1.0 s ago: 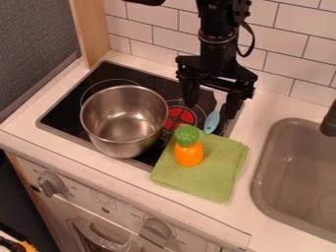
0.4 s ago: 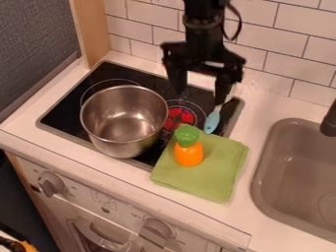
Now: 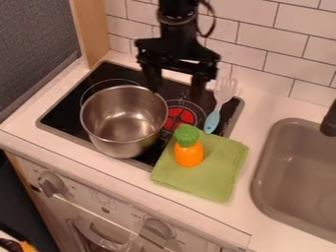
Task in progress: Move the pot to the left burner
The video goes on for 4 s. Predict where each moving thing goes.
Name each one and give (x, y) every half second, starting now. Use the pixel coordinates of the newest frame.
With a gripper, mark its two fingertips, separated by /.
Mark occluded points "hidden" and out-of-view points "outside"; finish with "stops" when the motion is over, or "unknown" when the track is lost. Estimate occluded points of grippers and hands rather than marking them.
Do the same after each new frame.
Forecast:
stainless steel pot: (124, 121) (124, 121) (123, 118) (120, 109) (113, 89) (105, 70) (104, 68) stops
black robot gripper: (154, 91)/(195, 100) (143, 118)/(181, 124) (146, 122)/(170, 126) (152, 109)/(162, 112) (144, 87)/(150, 89) (134, 68)/(141, 70) (130, 70)/(143, 73) (131, 70)/(153, 74) (135, 66)/(169, 73)

